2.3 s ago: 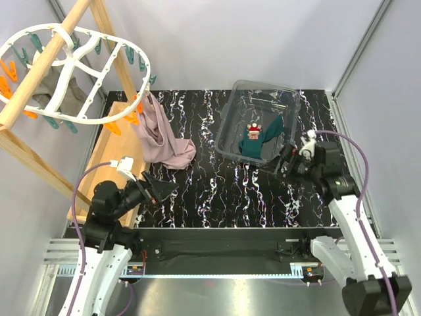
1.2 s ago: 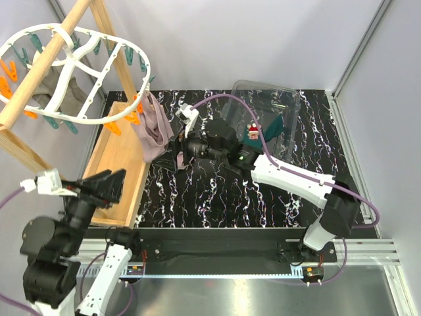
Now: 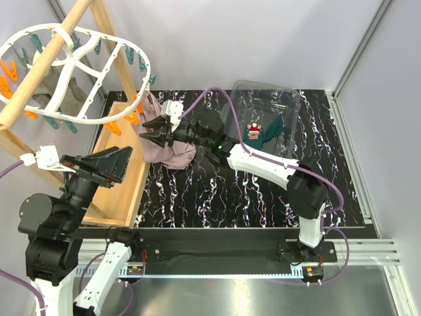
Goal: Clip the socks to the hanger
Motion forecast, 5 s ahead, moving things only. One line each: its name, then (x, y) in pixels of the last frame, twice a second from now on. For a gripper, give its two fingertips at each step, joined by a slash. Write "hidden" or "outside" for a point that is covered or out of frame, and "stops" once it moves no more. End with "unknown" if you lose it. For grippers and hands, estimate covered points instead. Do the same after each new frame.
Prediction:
robot's left gripper: (117, 146)/(129, 145) (122, 146)/(133, 145) (125, 145)/(136, 145) (128, 137)/(140, 132) (122, 134)/(134, 127) (122, 128)/(134, 119) (123, 121)/(133, 111) (123, 121)/(131, 113) (126, 118)/(129, 114) (128, 113)/(128, 113) (128, 114)/(128, 114)
robot's right gripper: (140, 134)/(142, 125) (135, 134)/(139, 118) (135, 129)/(138, 114) (133, 129)/(135, 121) (134, 125)/(134, 125) (138, 122)/(138, 122) (137, 126)/(137, 126) (137, 125)/(137, 125) (137, 125)/(137, 125) (138, 137)/(142, 122) (215, 82)/(229, 79)

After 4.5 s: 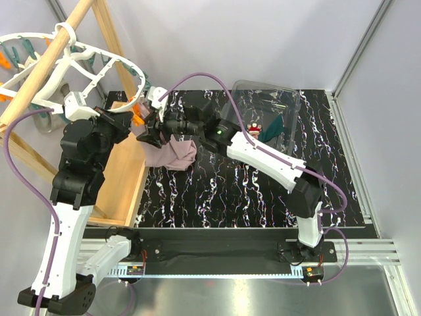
white round clip hanger: (65, 74) (65, 73) (66, 72) (74, 68) (78, 67) stops
dark green Christmas sock: (253, 141) (253, 141) (253, 141) (253, 141) (250, 132) (246, 114) (241, 119) (237, 130) (239, 132) stops
dark green Christmas sock: (264, 134) (264, 134) (264, 134) (264, 134) (263, 131) (262, 127) stops
robot's right gripper: (138, 137)/(143, 122) (216, 82)/(229, 79) (259, 109)/(271, 115) (251, 120)/(261, 124) (257, 124)/(257, 124) (249, 92)/(249, 92) (233, 107)/(233, 107) (223, 117)/(233, 116) (228, 121)/(242, 116) (230, 126)/(242, 119) (233, 129)/(234, 129)

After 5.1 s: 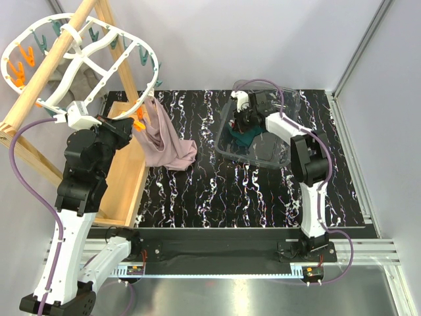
dark green Christmas sock: (240, 134) (227, 135) (204, 152) (185, 153) (167, 150) (164, 149) (165, 148) (164, 147) (167, 148) (159, 146) (153, 149)
robot's left gripper: (129, 120)/(129, 120) (130, 120)/(130, 120) (131, 120)/(131, 120) (132, 120)/(132, 120) (133, 120)/(133, 120) (134, 119)/(134, 119) (134, 119)/(134, 119) (134, 119)/(134, 119) (132, 131)/(145, 121) (135, 139)/(145, 135) (94, 139)/(108, 142)
robot's right gripper: (234, 130)/(234, 130) (234, 112)/(234, 112) (198, 141)/(198, 141) (181, 146)/(181, 146) (160, 138)/(160, 138) (157, 136)/(157, 136) (156, 135)/(156, 135) (152, 129)/(152, 129) (151, 129)/(151, 129) (153, 134)/(157, 125) (143, 153)/(152, 140)

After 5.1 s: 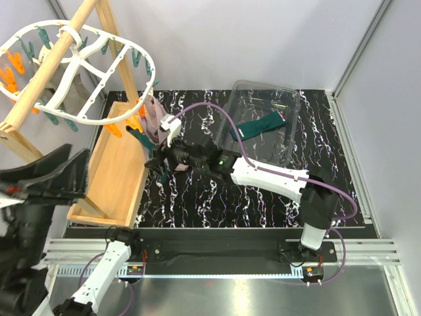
white round clip hanger: (76, 72) (76, 72) (76, 73) (79, 73) (85, 78) (73, 83) stops
dark green Christmas sock: (151, 149) (149, 151) (152, 143) (166, 113) (179, 71) (165, 97) (166, 103) (167, 106) stops
pink cloth: (164, 136) (163, 133) (165, 130) (172, 124) (173, 109) (166, 115) stops
robot's left gripper: (69, 143)/(85, 146) (73, 166)/(87, 168) (88, 182)/(99, 184) (96, 164)/(107, 163) (99, 150)/(108, 149) (98, 139)/(105, 140) (94, 140)/(98, 141) (79, 154)/(84, 156) (88, 156)/(93, 158) (92, 155)/(97, 157) (97, 154)/(101, 155)
robot's right gripper: (146, 163)/(157, 151) (151, 164)/(164, 157) (149, 155)/(170, 151) (166, 118)/(181, 118) (173, 63)/(188, 62) (183, 111)/(200, 109) (173, 132)/(188, 124) (119, 145)/(125, 137) (107, 138)/(116, 123) (109, 131)/(118, 116) (116, 141)/(124, 123)

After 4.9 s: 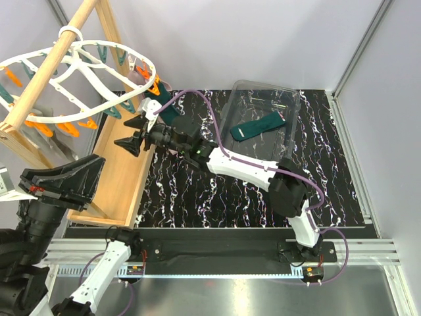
robot's left gripper: (96, 154)/(101, 155) (98, 153)/(102, 155) (98, 153)/(102, 155) (97, 153)/(102, 155) (101, 154)/(104, 155) (109, 145)/(111, 145) (112, 130)/(113, 130) (110, 123)/(118, 117) (105, 123)/(113, 115) (105, 121)/(117, 109) (111, 116)/(116, 112)
robot's right gripper: (115, 141)/(124, 124) (111, 135)/(118, 115) (108, 131)/(115, 112) (108, 122)/(113, 111) (109, 122)/(111, 115) (111, 121)/(112, 119) (115, 122)/(116, 120) (117, 122)/(119, 120) stops

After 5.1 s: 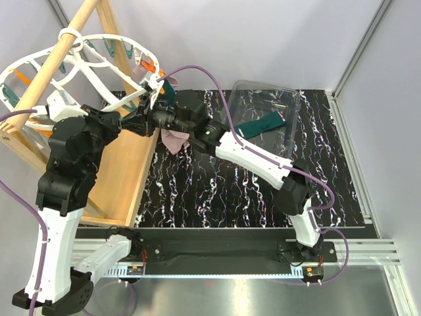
dark green Christmas sock: (259, 126) (259, 126) (259, 126) (259, 126) (259, 126) (258, 125) (254, 124) (262, 120) (225, 119) (232, 121) (254, 137)
robot's right gripper: (119, 123)/(120, 122) (132, 135)/(142, 121) (224, 87)/(246, 86) (259, 91)/(275, 104) (265, 110)/(275, 125) (263, 114)/(271, 128) (265, 118)/(265, 118) (265, 111)/(265, 111) (220, 100)/(220, 100) (228, 108)/(228, 108) (252, 134)/(259, 133)

